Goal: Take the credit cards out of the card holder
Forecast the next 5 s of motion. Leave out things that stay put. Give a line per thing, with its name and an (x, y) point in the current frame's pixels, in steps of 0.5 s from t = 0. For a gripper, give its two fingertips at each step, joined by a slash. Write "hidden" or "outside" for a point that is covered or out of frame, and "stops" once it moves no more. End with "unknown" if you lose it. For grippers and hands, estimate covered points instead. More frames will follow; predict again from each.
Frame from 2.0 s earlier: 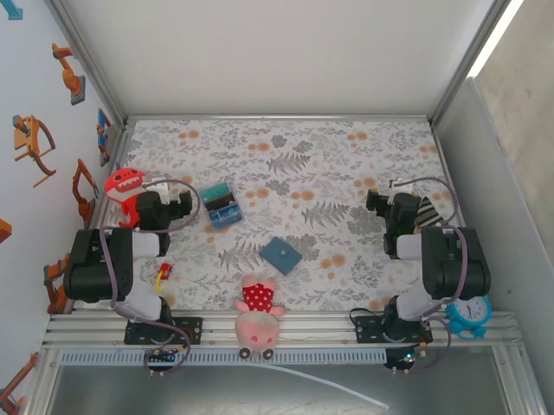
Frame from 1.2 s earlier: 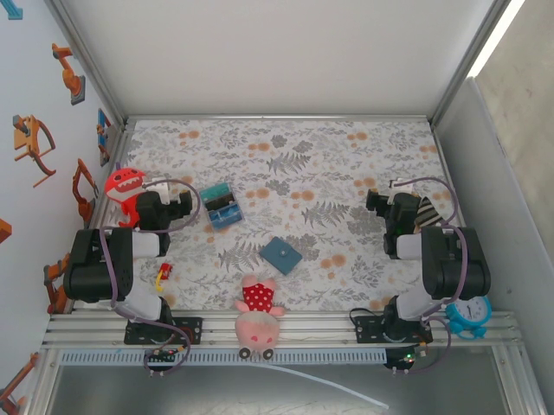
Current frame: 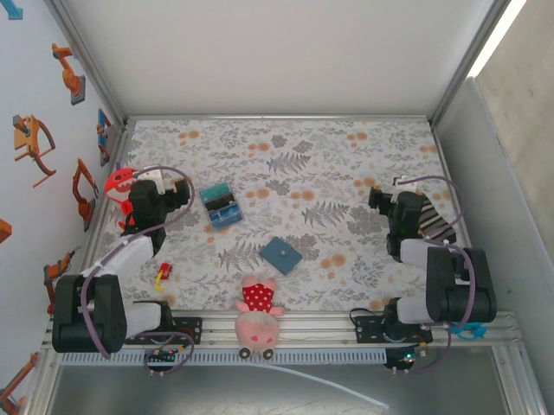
clear tray of cards: (221, 206) (221, 206) (221, 206) (221, 205) (222, 205) (224, 202) (230, 195) stops
robot's left gripper: (150, 185)/(180, 182) (157, 201)/(186, 192) (183, 218)/(211, 210) (204, 219)/(230, 215) (208, 220)/(234, 221) (212, 215)/(237, 218) (218, 207)/(242, 211) (206, 198)/(232, 200) (187, 197)/(217, 196) (174, 196)/(204, 191) (167, 194)/(197, 185)
robot's right gripper: (379, 187)/(410, 192) (383, 176)/(414, 183) (338, 194)/(369, 195) (312, 215)/(341, 213) (311, 217)/(340, 215) (308, 224)/(335, 220) (282, 241)/(307, 232) (275, 261)/(300, 245) (277, 268)/(300, 251) (276, 270)/(299, 252) (280, 264)/(297, 252)

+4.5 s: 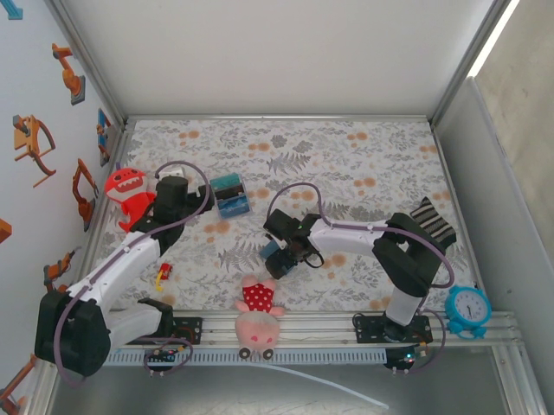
blue card holder: (280, 255) (280, 246) (280, 238) (274, 211) (269, 190) (267, 188) (266, 192) (261, 202) (266, 207) (267, 201) (275, 191)
robot's left gripper: (174, 196)/(204, 191) (167, 194)/(197, 185) (177, 196)/(204, 185) (213, 196)/(238, 190) (242, 191)/(262, 188) (258, 187)/(266, 186) (259, 185)/(262, 186) (256, 195)/(258, 197) (260, 200)/(262, 202) (262, 193)/(264, 196) (249, 180)/(262, 188)
robot's right gripper: (276, 270)/(299, 252) (280, 264)/(297, 251) (282, 251)/(298, 241) (275, 225)/(292, 218) (267, 205)/(283, 199) (265, 202)/(280, 197) (266, 194)/(291, 182) (276, 199)/(289, 187) (272, 205)/(280, 196) (275, 194)/(275, 194) (284, 183)/(284, 183)

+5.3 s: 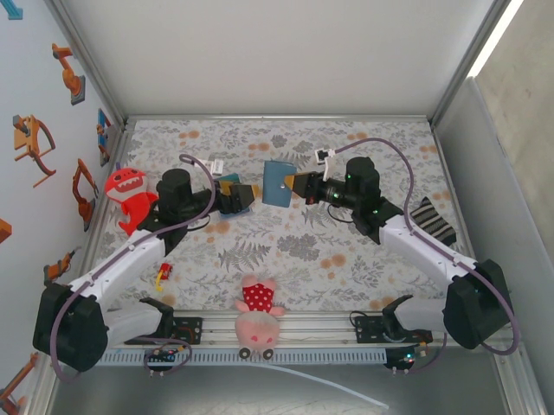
blue card holder: (279, 184) (278, 184) (278, 183) (273, 187) (265, 191) stops
robot's left gripper: (241, 185)/(257, 191) (263, 189)/(272, 195) (270, 190)/(273, 194) (270, 197)/(271, 198) (258, 198)/(260, 199) stops
robot's right gripper: (288, 178)/(288, 178) (285, 181)/(285, 181) (287, 178)/(287, 178) (286, 180)/(291, 181) (293, 184)/(302, 185) (271, 190)/(278, 190) (265, 190)/(270, 191) (264, 190)/(270, 190) (268, 190)/(268, 190) (268, 190)/(268, 190) (277, 188)/(277, 188)

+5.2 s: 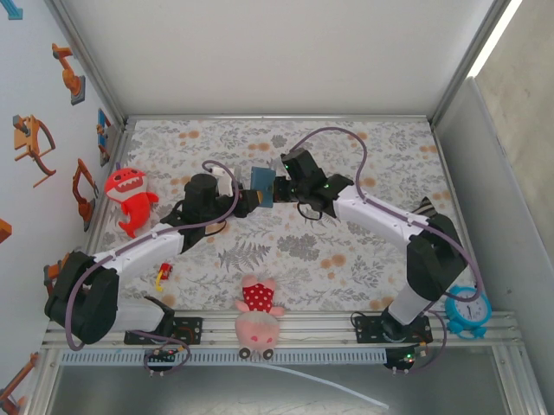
blue card holder: (262, 188) (263, 188) (262, 188) (261, 188) (261, 188) (262, 187) (265, 187) (266, 178) (267, 170) (272, 167) (274, 163)
robot's left gripper: (258, 195)/(261, 196) (258, 195)/(261, 196) (258, 196)/(261, 196) (258, 197)/(260, 197) (257, 196)/(259, 196) (256, 194)/(259, 195) (260, 195)/(262, 195) (260, 186)/(262, 187) (262, 182)/(262, 183) (266, 178)/(266, 179) (270, 174)/(269, 175)
robot's right gripper: (277, 188)/(277, 188) (267, 185)/(274, 185) (262, 189)/(272, 189) (265, 189)/(270, 190) (273, 189)/(273, 189) (284, 190)/(284, 190) (286, 183)/(286, 183) (296, 174)/(307, 175) (300, 177)/(314, 176) (295, 180)/(303, 174) (286, 182)/(292, 177)

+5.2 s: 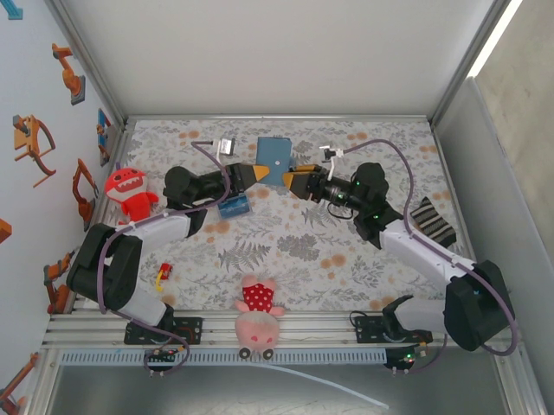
blue card holder: (274, 162) (273, 162) (275, 163) (277, 163) (277, 162) (276, 162) (275, 162) (275, 162) (276, 162) (278, 169) (278, 177)
robot's left gripper: (269, 173)/(268, 174) (269, 173)/(268, 173) (270, 174)/(270, 174) (272, 174)/(272, 175) (272, 173)/(271, 174) (271, 173)/(270, 174) (271, 173)/(270, 173) (271, 172)/(270, 173) (271, 172)/(270, 173) (271, 175)/(274, 182) (275, 187)/(291, 200)
robot's right gripper: (284, 175)/(289, 171) (289, 164)/(293, 161) (294, 161)/(297, 160) (295, 158)/(297, 157) (295, 160)/(297, 159) (294, 160)/(296, 158) (294, 160)/(297, 158) (294, 160)/(296, 157) (290, 162)/(291, 161) (293, 168)/(293, 168) (292, 177)/(292, 177)

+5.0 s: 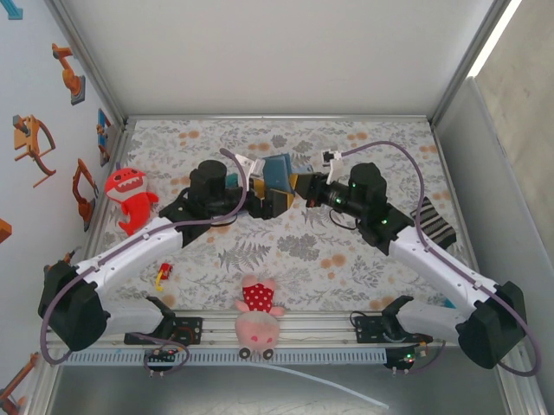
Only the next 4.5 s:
blue card holder: (278, 177) (281, 179) (280, 180) (280, 182) (281, 182) (283, 182) (280, 182) (284, 181) (287, 181) (291, 184)
robot's left gripper: (275, 188)/(291, 200) (270, 185)/(286, 195) (272, 188)/(277, 190) (272, 189)/(273, 189) (273, 187)/(274, 188) (275, 189)/(275, 190) (272, 188)/(273, 189) (273, 188)/(273, 189) (271, 189)/(276, 191) (269, 194)/(278, 195)
robot's right gripper: (292, 177)/(292, 177) (294, 179)/(294, 179) (294, 179)/(294, 179) (287, 184)/(297, 181) (277, 186)/(294, 180) (282, 185)/(296, 180) (293, 177)/(300, 175) (294, 183)/(302, 181) (303, 184)/(304, 184) (308, 188)/(309, 188)

